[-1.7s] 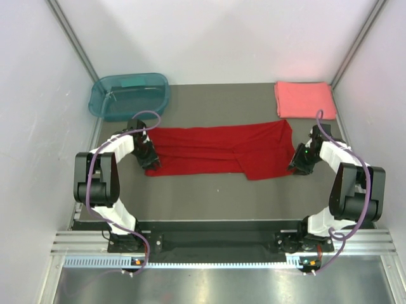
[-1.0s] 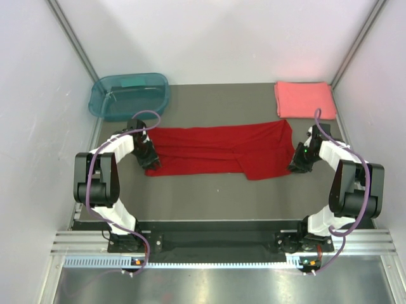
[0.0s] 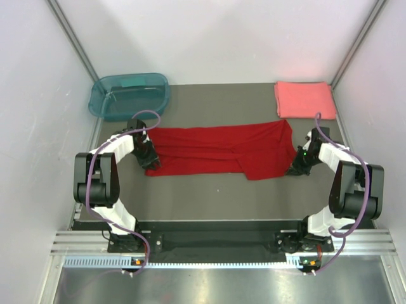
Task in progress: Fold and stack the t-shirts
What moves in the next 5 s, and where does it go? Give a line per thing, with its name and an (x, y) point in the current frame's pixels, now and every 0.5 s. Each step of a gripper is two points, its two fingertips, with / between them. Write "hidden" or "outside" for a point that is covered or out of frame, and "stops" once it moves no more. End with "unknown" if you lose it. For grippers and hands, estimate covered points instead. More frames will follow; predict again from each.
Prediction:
robot's left gripper: (155, 168)/(160, 166) (154, 166)/(160, 163) (152, 157)/(161, 153) (152, 159)/(161, 155) (152, 158)/(160, 154) (155, 161)/(163, 157) (154, 161)/(161, 156) (148, 161)/(157, 155) (149, 149)/(154, 147) (152, 148)/(152, 148) (149, 144)/(149, 144)
robot's right gripper: (287, 174)/(287, 174) (283, 150)/(283, 150) (281, 130)/(281, 130) (274, 122)/(274, 122) (274, 121)/(276, 124) (285, 144)/(288, 146) (289, 163)/(290, 165) (287, 159)/(291, 161) (274, 148)/(279, 150) (273, 149)/(277, 150) (268, 149)/(272, 151)

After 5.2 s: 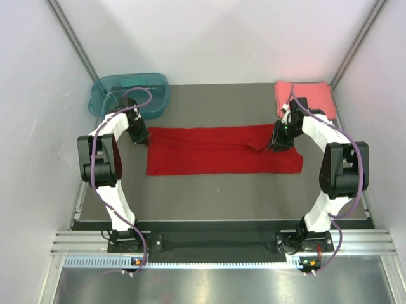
robot's left gripper: (149, 143)/(149, 143) (144, 144)/(150, 141) (150, 150)/(155, 147) (150, 155)/(155, 152) (150, 156)/(157, 153) (162, 157)/(168, 154) (162, 157)/(168, 154) (161, 157)/(168, 154) (147, 153)/(160, 148) (142, 173)/(153, 165) (150, 178)/(153, 175)
robot's right gripper: (267, 149)/(272, 151) (259, 150)/(266, 152) (256, 150)/(259, 151) (245, 131)/(246, 131) (246, 124)/(252, 126) (243, 131)/(248, 133) (241, 133)/(244, 135) (234, 131)/(239, 133) (242, 122)/(250, 124) (254, 147)/(264, 150) (262, 144)/(272, 147)

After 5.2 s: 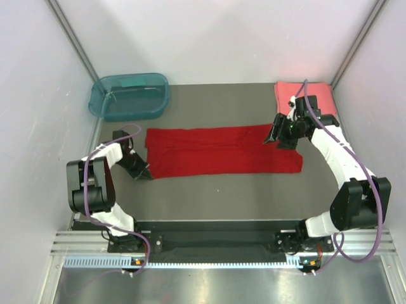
dark red t-shirt: (224, 151) (221, 157) (219, 160) (219, 160) (219, 160) (219, 160) (209, 159) (200, 153) stops
robot's left gripper: (151, 178)/(151, 178) (159, 198)/(159, 198) (153, 195)/(161, 188) (149, 162)/(162, 157) (166, 149)/(180, 149) (171, 149)/(184, 150) (136, 149)/(150, 144) (138, 154)/(153, 148) (157, 153)/(172, 151) (169, 162)/(183, 164) (171, 169)/(183, 171)
robot's right gripper: (266, 142)/(276, 147) (273, 148)/(282, 155) (281, 148)/(290, 156) (287, 145)/(296, 151) (263, 137)/(273, 139) (254, 145)/(267, 145) (236, 135)/(248, 133) (215, 115)/(229, 114) (215, 111)/(230, 110) (242, 93)/(261, 93) (252, 121)/(273, 122)

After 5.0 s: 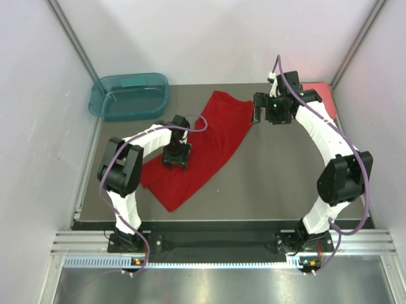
dark red t-shirt: (199, 151) (207, 155) (216, 164) (216, 165) (216, 164) (215, 163) stops
robot's left gripper: (172, 170)/(184, 172) (190, 183)/(203, 185) (208, 192)/(222, 192) (192, 150)/(206, 147) (169, 143)/(182, 139) (162, 152)/(177, 147) (170, 181)/(183, 174) (163, 195)/(176, 189) (163, 200)/(173, 195) (164, 202)/(175, 196) (165, 206)/(174, 201)
robot's right gripper: (252, 122)/(273, 123) (258, 130)/(279, 131) (256, 149)/(276, 150) (237, 126)/(257, 125) (219, 128)/(238, 126) (216, 124)/(234, 122) (217, 113)/(235, 113) (213, 143)/(232, 142) (219, 206)/(231, 207) (219, 217)/(229, 220) (216, 222)/(225, 224)

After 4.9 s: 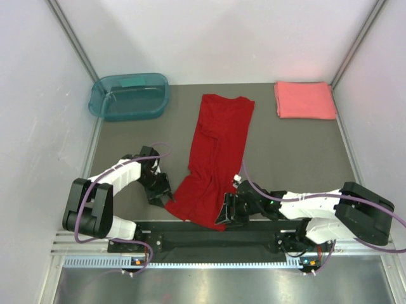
dark red t-shirt: (214, 161) (214, 161) (214, 161) (216, 160) (218, 165) (218, 169) (218, 171) (218, 171) (220, 166) (221, 160) (221, 155)
robot's left gripper: (164, 206)/(174, 201) (166, 206)/(175, 202) (170, 207)/(173, 205) (174, 203)/(174, 203) (178, 214)/(178, 214) (177, 212)/(186, 206) (189, 146)/(199, 144) (202, 133)/(210, 132) (208, 124)/(215, 122) (207, 112)/(213, 110) (201, 114)/(210, 111)
robot's right gripper: (216, 222)/(225, 224) (220, 224)/(230, 227) (221, 226)/(226, 227) (221, 219)/(221, 219) (236, 228)/(236, 228) (238, 223)/(246, 225) (242, 134)/(252, 135) (236, 128)/(245, 128) (232, 122)/(241, 122) (229, 110)/(238, 110) (226, 106)/(243, 106)

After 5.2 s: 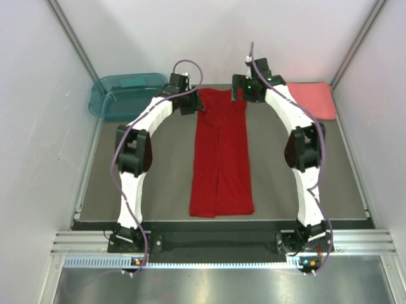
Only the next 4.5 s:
dark red t-shirt: (221, 153) (221, 153) (221, 153) (221, 153) (221, 153) (221, 153) (222, 153) (222, 146) (222, 136) (222, 128)
robot's left gripper: (194, 112)/(204, 109) (182, 157)/(190, 155) (184, 198)/(190, 195) (185, 210)/(192, 206) (189, 214)/(196, 210) (191, 212)/(195, 209) (197, 213)/(197, 213) (198, 207)/(198, 207) (205, 159)/(205, 159) (202, 135)/(202, 135)
robot's right gripper: (232, 100)/(251, 101) (246, 157)/(259, 160) (251, 198)/(257, 200) (250, 206)/(256, 209) (249, 208)/(254, 210) (248, 208)/(252, 210) (251, 210)/(251, 210) (252, 207)/(252, 207) (243, 157)/(243, 157) (242, 129)/(242, 129)

